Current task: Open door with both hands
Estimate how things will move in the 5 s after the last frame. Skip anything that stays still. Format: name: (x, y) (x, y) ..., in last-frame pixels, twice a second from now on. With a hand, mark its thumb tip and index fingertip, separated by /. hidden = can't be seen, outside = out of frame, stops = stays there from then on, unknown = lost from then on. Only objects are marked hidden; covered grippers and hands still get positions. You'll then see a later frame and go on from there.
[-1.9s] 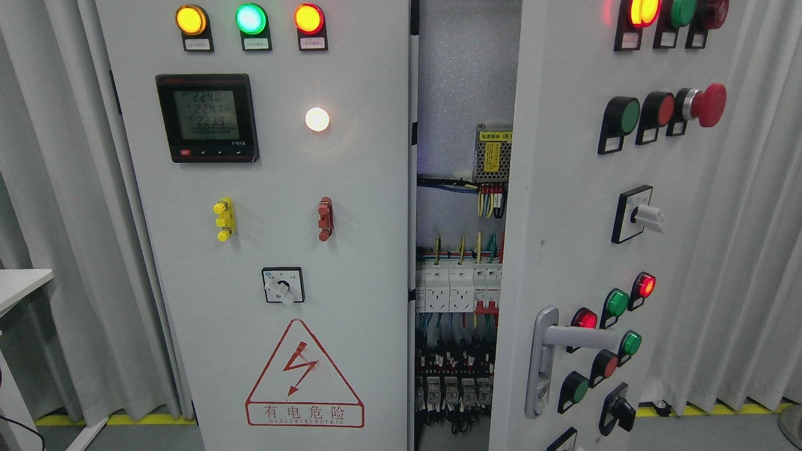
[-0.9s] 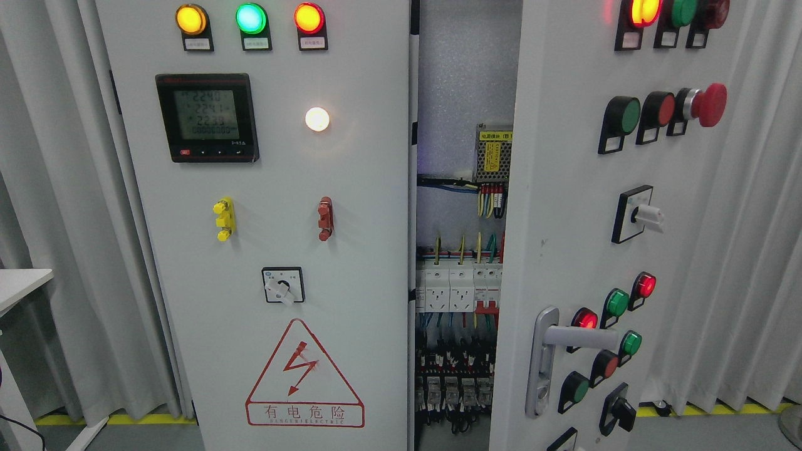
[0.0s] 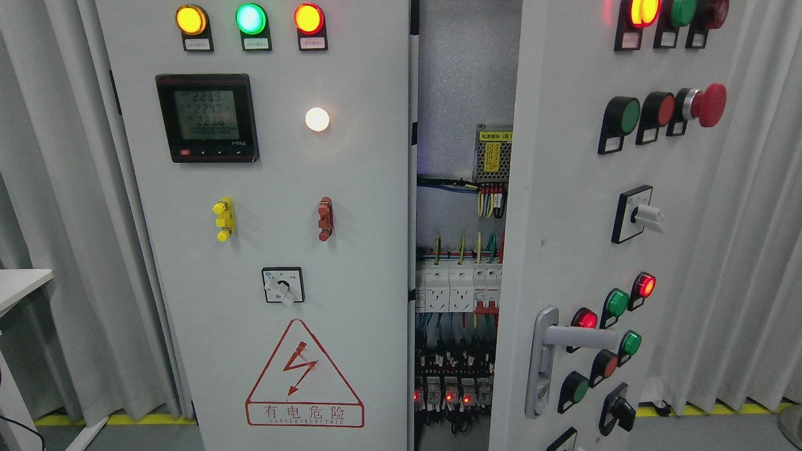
grey cabinet door with handle and push buttons: (601, 213) (601, 213) (601, 213) (601, 213) (601, 213) (601, 213) (601, 213) (601, 213) (601, 213) (616, 213) (646, 213)
left robot hand: outside outside (229, 387)/(309, 375) (240, 276)/(332, 274) (251, 165)/(354, 174) (296, 108)/(407, 124) (351, 67)/(469, 87) (414, 75)/(522, 103) (463, 98)/(559, 129) (498, 89)/(591, 121) (553, 111)/(645, 146)

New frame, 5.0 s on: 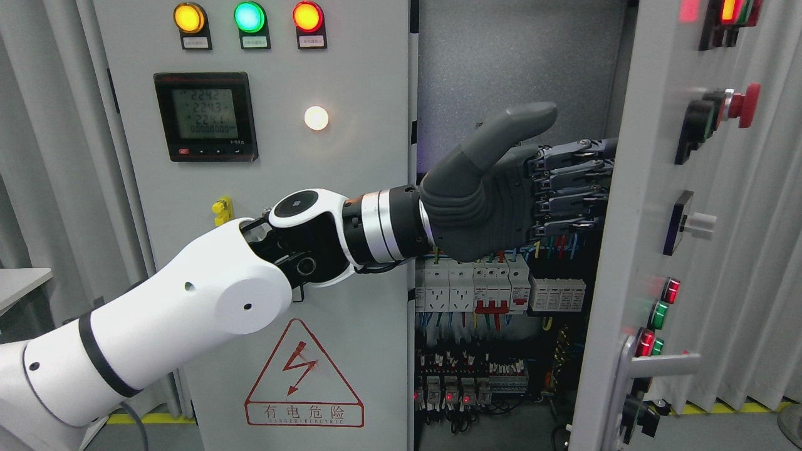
grey cabinet door with handle and push buttons: (647, 213) (699, 218) (729, 226) (740, 232) (746, 235) stops
left robot hand: (554, 111)/(647, 147) (632, 120)/(730, 160) (729, 123)/(791, 166) (791, 153)/(801, 193) (801, 180)/(801, 225) (801, 188)/(801, 237) (801, 191)/(801, 240) (801, 193)/(801, 241) (801, 186)/(801, 226) (691, 232)/(733, 258) (603, 271)/(678, 287)

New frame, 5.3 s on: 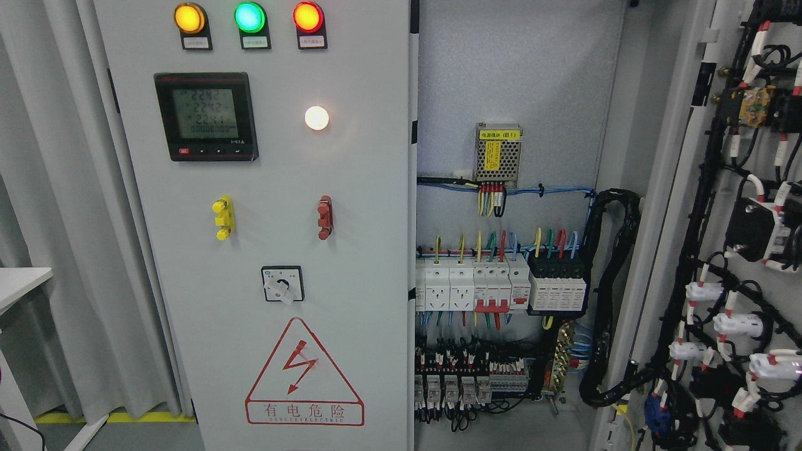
right robot hand: outside outside outside outside outside outside (555, 438)/(513, 376) (538, 351)/(502, 299) (519, 264)/(487, 227) (498, 219)/(464, 197) (466, 202)/(439, 189)

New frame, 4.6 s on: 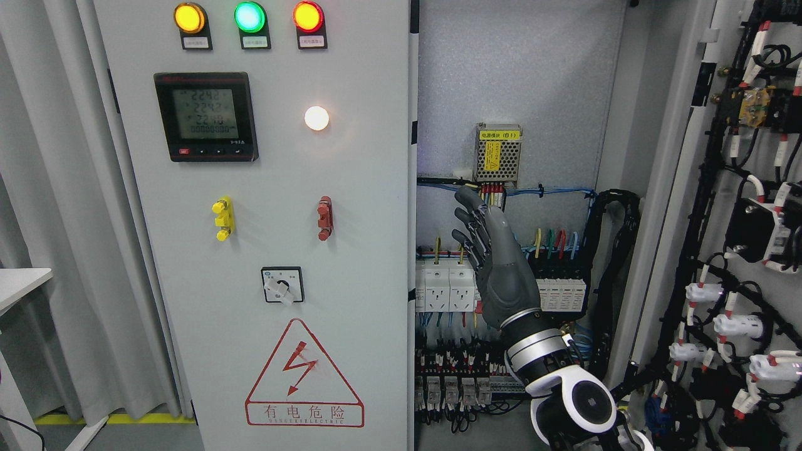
right robot hand: (493, 209)/(459, 190) (459, 200)/(434, 189) (451, 196)/(423, 189) (443, 192)/(412, 188) (438, 188)/(403, 188) (441, 189)/(403, 188) (445, 190)/(403, 188) (447, 192)/(402, 188) (451, 194)/(402, 188) (455, 196)/(403, 188) (469, 197)/(409, 186)

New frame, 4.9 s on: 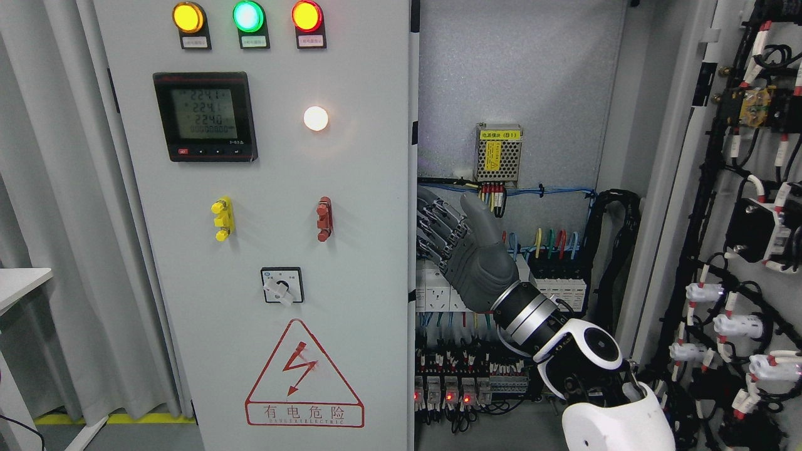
grey cabinet door with meter and warning sign: (277, 215) (277, 215) (276, 215) (275, 216) (261, 218) (211, 221) (137, 222) (101, 223) stops
right robot hand: (467, 198)/(409, 187) (475, 194)/(411, 185) (473, 196)/(409, 186) (472, 200)/(409, 191) (473, 206)/(409, 198) (464, 213)/(398, 203) (430, 233)/(360, 221) (360, 276)/(286, 268) (311, 312)/(225, 306) (265, 339)/(169, 340) (227, 370)/(127, 375)

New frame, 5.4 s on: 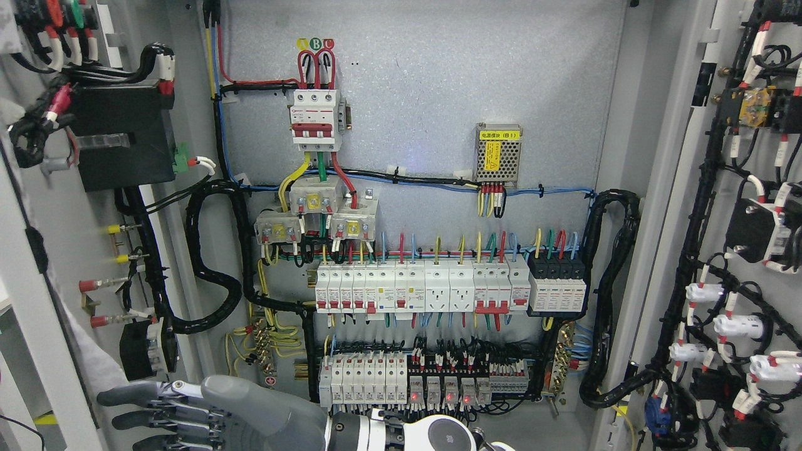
grey cabinet door with meter and warning sign: (86, 228) (78, 233) (70, 237) (64, 239) (60, 239) (57, 239) stops
right robot hand: (205, 385)/(99, 398) (183, 386)/(84, 402) (157, 383)/(62, 407) (130, 389)/(39, 410) (107, 395)/(21, 420) (87, 403)/(7, 432) (70, 405)/(0, 437) (64, 406)/(0, 440) (69, 401)/(0, 436) (117, 417)/(40, 435) (173, 438)/(88, 436)

